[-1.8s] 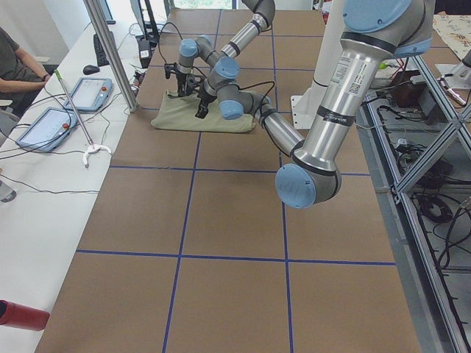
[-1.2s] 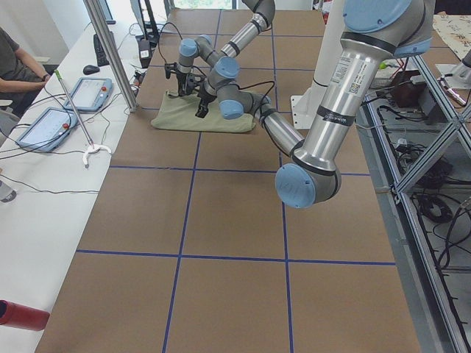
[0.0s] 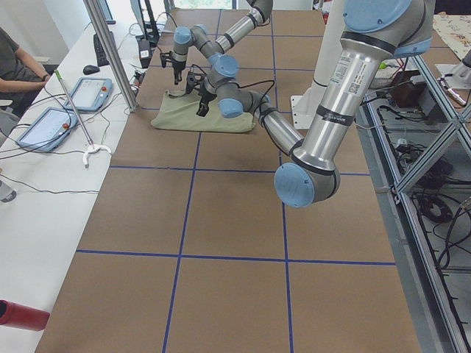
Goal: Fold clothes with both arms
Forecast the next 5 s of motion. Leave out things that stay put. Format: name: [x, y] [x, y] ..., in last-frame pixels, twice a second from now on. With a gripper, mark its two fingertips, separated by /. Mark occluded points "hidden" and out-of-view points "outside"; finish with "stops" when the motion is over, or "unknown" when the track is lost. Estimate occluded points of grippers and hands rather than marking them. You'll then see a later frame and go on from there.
robot's left gripper: [198, 114]/[200, 97] [198, 114]/[200, 96] [198, 114]/[200, 96] [198, 114]/[200, 96] [198, 114]/[200, 96] [198, 114]/[200, 96] [198, 114]/[200, 96] [200, 113]/[202, 96] [208, 113]/[208, 95] [229, 115]/[225, 98] [246, 120]/[238, 106]
robot's right gripper: [177, 85]/[177, 85] [180, 90]/[179, 85] [186, 96]/[184, 90] [187, 96]/[186, 93] [186, 95]/[186, 93] [184, 91]/[184, 91] [183, 88]/[182, 84] [180, 85]/[178, 76] [190, 79]/[188, 71] [202, 73]/[201, 66] [210, 68]/[211, 62]

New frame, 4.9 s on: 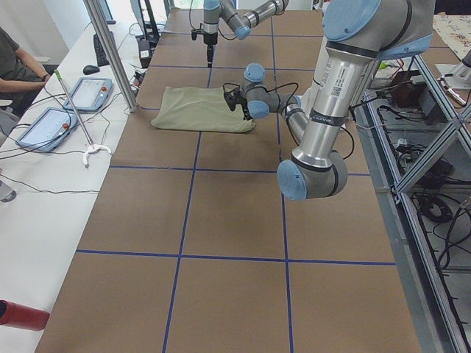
robot's left gripper: [244, 119]/[237, 104] [253, 125]/[244, 112] [252, 131]/[243, 118] [253, 134]/[245, 123] [252, 131]/[247, 124] [251, 130]/[248, 125] [250, 129]/[247, 126] [250, 122]/[249, 121] [254, 117]/[253, 116] stops
robot's right gripper: [210, 69]/[211, 63] [212, 69]/[213, 63] [212, 70]/[213, 64] [213, 70]/[213, 64] [213, 70]/[214, 64] [213, 70]/[214, 64] [213, 70]/[214, 64] [214, 71]/[217, 65] [227, 80]/[232, 74] [240, 91]/[248, 85] [247, 94]/[256, 88]

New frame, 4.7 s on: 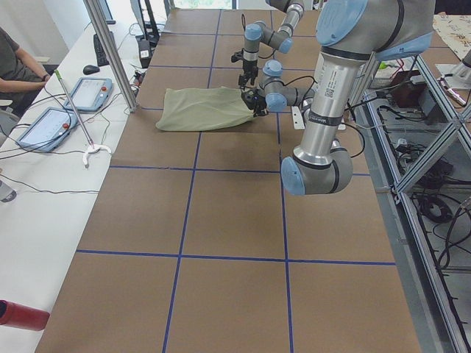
olive green shirt: [206, 109] [206, 109] [206, 109] [206, 109] [207, 109] [208, 109] [213, 108] [219, 109] [226, 109] [227, 110] [223, 111]
robot's left gripper: [255, 116]/[254, 116] [255, 116]/[254, 115] [255, 116]/[254, 115] [255, 116]/[254, 115] [255, 116]/[254, 116] [255, 116]/[254, 116] [261, 114]/[260, 113] [278, 106]/[278, 106] [278, 101]/[278, 100] [249, 107]/[248, 107] [225, 109]/[224, 108]
robot's right gripper: [243, 92]/[252, 86] [248, 95]/[257, 89] [248, 98]/[257, 91] [249, 98]/[258, 91] [251, 98]/[255, 94] [252, 96]/[253, 95] [253, 91]/[254, 90] [263, 80]/[264, 79] [261, 77]/[262, 77] [240, 77]/[241, 77] [219, 80]/[219, 80]

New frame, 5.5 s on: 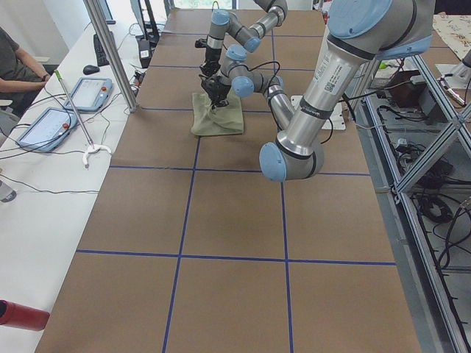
robot's left gripper: [213, 109]/[212, 108] [189, 119]/[183, 112] [186, 127]/[176, 113] [191, 132]/[186, 117] [191, 133]/[186, 117] [189, 134]/[184, 118] [187, 133]/[182, 118] [186, 133]/[181, 117] [185, 137]/[182, 121] [167, 158]/[172, 141] [161, 191]/[174, 174]
robot's right gripper: [207, 83]/[208, 83] [192, 87]/[197, 86] [186, 83]/[198, 81] [199, 91]/[210, 87] [215, 105]/[221, 96] [212, 113]/[215, 103] [199, 116]/[201, 105] [184, 111]/[187, 101] [181, 96]/[183, 86] [190, 65]/[191, 57] [206, 35]/[204, 29]

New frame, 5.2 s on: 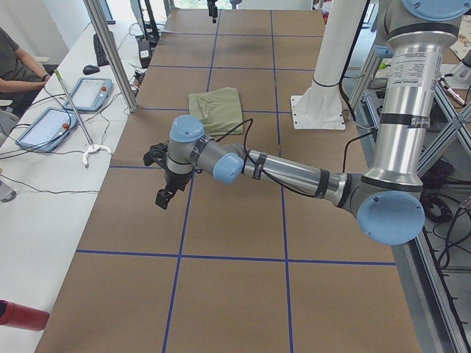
robot's left gripper: [163, 205]/[179, 189] [171, 216]/[184, 196] [175, 223]/[186, 202] [188, 238]/[196, 215] [191, 260]/[201, 235] [196, 256]/[206, 231] [197, 255]/[206, 229] [196, 255]/[206, 230] [195, 259]/[205, 234] stops
robot's right gripper: [214, 26]/[211, 20] [228, 17]/[225, 11] [232, 15]/[229, 9] [233, 13]/[231, 7] [235, 12]/[234, 7] [236, 9]/[236, 4] [237, 4]/[238, 0] [236, 3]/outside [238, 6]/[240, 1] stops

